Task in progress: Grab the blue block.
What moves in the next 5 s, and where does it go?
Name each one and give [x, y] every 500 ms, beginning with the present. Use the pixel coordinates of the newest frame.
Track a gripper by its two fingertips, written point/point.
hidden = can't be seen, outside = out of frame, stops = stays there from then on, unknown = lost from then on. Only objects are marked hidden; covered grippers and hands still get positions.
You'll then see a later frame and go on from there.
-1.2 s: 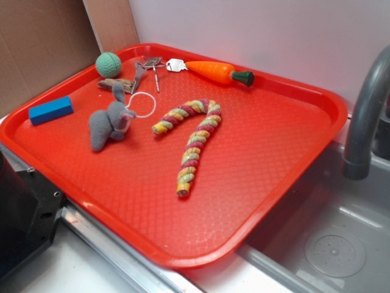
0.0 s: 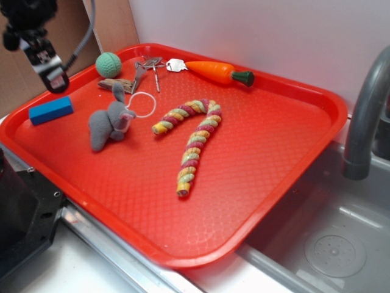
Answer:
blue block: [51, 110] [51, 110] [52, 110] [48, 116] [40, 126] [40, 126] [40, 126] [35, 125] [44, 120] [53, 118] [59, 115]
robot's right gripper: [49, 59]/[64, 76] [47, 89]/[60, 106] [64, 86]/[75, 105] [78, 105]/[88, 124] [69, 106]/[84, 124] [12, 57]/[50, 71] outside/[46, 100] [11, 130]/[56, 117] [20, 128]/[64, 117] [29, 130]/[72, 122] [54, 126]/[87, 121]

